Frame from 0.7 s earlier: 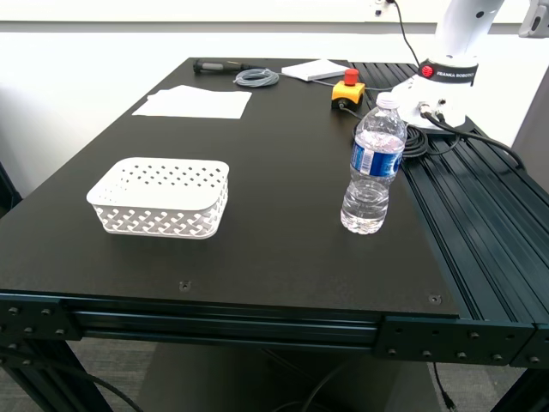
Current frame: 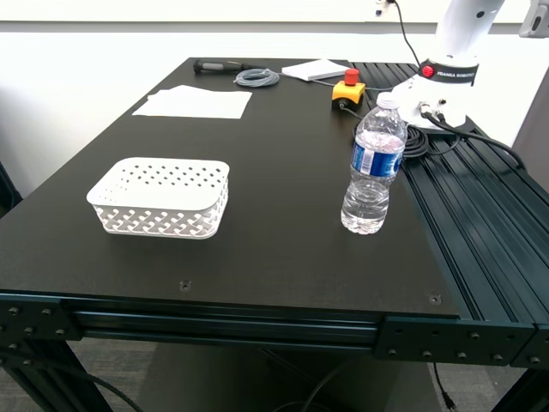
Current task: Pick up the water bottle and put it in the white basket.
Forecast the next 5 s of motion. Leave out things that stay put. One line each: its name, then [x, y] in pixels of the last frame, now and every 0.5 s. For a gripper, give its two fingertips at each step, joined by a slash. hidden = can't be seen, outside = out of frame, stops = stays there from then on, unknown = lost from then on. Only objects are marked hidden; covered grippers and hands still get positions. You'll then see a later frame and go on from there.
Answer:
clear water bottle with blue label: [374, 165] [374, 165] [374, 165] [375, 164] [374, 163] [375, 162] [381, 159] [393, 162] [405, 164] [370, 135] [280, 62]
black robot gripper: outside outside outside [329, 156]/[357, 108] [378, 142]/[386, 105] [398, 114]/[396, 94] [391, 107]/[397, 90] [393, 122]/[405, 102] [407, 138]/[418, 113] [379, 90]/[387, 72] [280, 15]/[288, 0]

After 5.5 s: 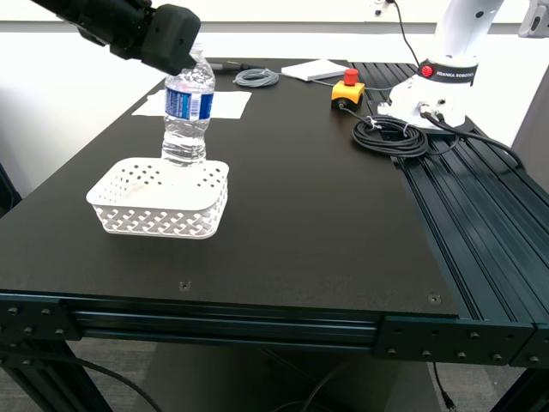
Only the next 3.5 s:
clear water bottle with blue label: [188, 112] [174, 134] [183, 142] stops
black robot gripper: [184, 62]/[196, 43] [170, 88]/[184, 67] [178, 50]/[189, 27] outside outside outside outside outside

